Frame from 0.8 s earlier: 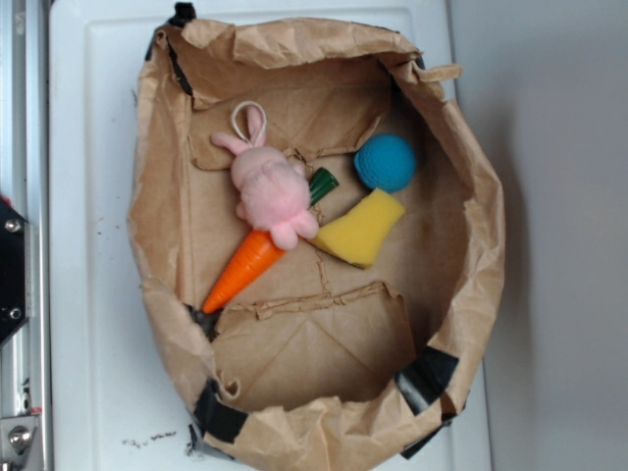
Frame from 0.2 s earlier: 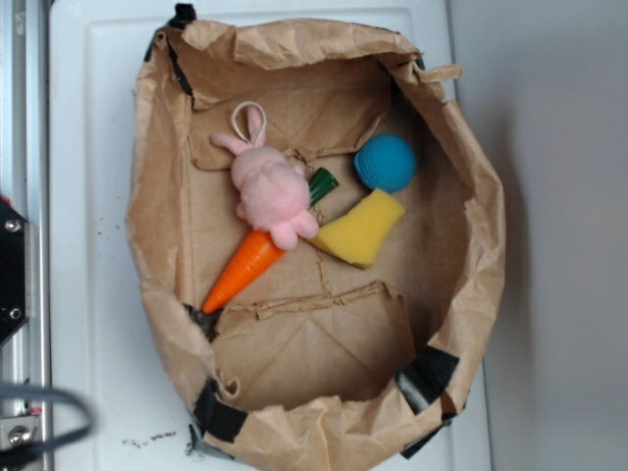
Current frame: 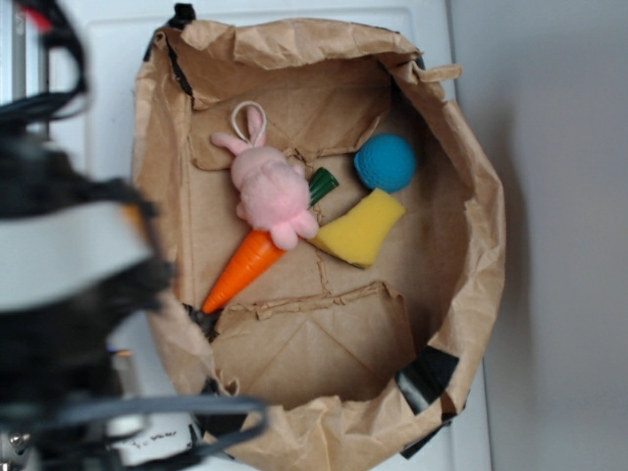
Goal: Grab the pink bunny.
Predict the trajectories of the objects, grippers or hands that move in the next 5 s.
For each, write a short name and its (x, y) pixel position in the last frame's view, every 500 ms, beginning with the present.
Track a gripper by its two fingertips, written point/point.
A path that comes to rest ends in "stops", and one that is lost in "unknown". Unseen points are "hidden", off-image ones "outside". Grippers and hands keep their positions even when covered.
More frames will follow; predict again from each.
pink plush bunny: (269, 186) hidden hidden hidden hidden (268, 187) (263, 191) (259, 195) (256, 197) (257, 194) (273, 205)
orange toy carrot: (268, 245) hidden (268, 245) (268, 245) (268, 245) (268, 245) (269, 246) (270, 246) (271, 246) (273, 253) (275, 266)
yellow sponge: (360, 231) (360, 231) (360, 231) (360, 231) (360, 231) (360, 231) (360, 231) (360, 231) (360, 231) (362, 232) (375, 244)
robot's right gripper: (53, 252)/(81, 415) (219, 215)/(306, 320) (219, 215)/(307, 318) (260, 206)/(353, 294) (290, 194)/(386, 244) (290, 175)/(374, 220) (290, 175)/(373, 220) (243, 198)/(335, 226) (236, 197)/(327, 220) (246, 198)/(329, 217) (271, 210)/(332, 224)

